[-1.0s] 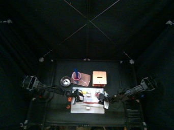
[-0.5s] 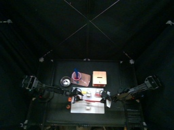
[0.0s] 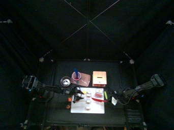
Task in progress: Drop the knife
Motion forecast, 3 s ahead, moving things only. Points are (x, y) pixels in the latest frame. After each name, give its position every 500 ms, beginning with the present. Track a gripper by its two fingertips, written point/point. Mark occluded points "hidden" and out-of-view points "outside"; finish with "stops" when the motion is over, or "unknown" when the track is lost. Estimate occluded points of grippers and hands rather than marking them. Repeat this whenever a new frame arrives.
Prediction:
red plastic knife: (101, 101) (103, 102) (104, 103) (104, 104) stops
robot's left gripper: (84, 92)/(83, 98) (83, 91)/(83, 97) (83, 91)/(82, 96) (82, 91)/(82, 96) (81, 90)/(81, 96) stops
robot's right gripper: (108, 102)/(108, 102) (110, 103)/(110, 102) (109, 106)/(110, 103) (109, 107)/(110, 104) (108, 108)/(109, 105) (106, 111)/(108, 106) (106, 112)/(108, 106)

